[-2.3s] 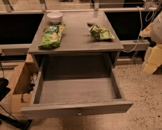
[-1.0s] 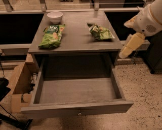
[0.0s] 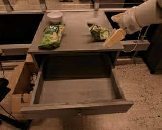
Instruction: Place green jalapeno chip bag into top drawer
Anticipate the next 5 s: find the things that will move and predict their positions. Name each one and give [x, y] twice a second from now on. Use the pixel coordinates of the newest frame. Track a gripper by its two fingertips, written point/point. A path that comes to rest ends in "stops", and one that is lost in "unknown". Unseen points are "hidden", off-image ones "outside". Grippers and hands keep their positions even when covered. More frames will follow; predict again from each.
green jalapeno chip bag: [100, 32] [100, 32] [100, 32] [100, 32] [100, 32] [100, 33] [99, 33] [98, 33] [100, 29] [103, 25] [105, 20]
robot gripper with yellow fingers: [104, 46]/[112, 18] [99, 46]/[108, 18] [92, 44]/[103, 19] [90, 42]/[101, 19] [89, 40]/[100, 21] [90, 38]/[98, 25] [91, 37]/[96, 28] [92, 37]/[95, 30] [94, 33]/[95, 27] [96, 27]/[96, 20] [99, 21]/[97, 13]

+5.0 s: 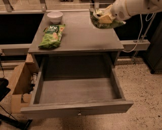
green jalapeno chip bag: [105, 20] [103, 37] [102, 54] [99, 68] [96, 76] [96, 78] [96, 79] [82, 89] [77, 92] stops
robot gripper with yellow fingers: [99, 21]/[97, 13] [98, 38]/[97, 31] [98, 55]/[97, 49] [96, 69]/[97, 63] [92, 77]/[93, 72] [92, 78]/[93, 73] [91, 79]/[93, 74] [89, 85]/[95, 70] [88, 87]/[96, 68] [95, 88]/[100, 66] [109, 88]/[107, 60]

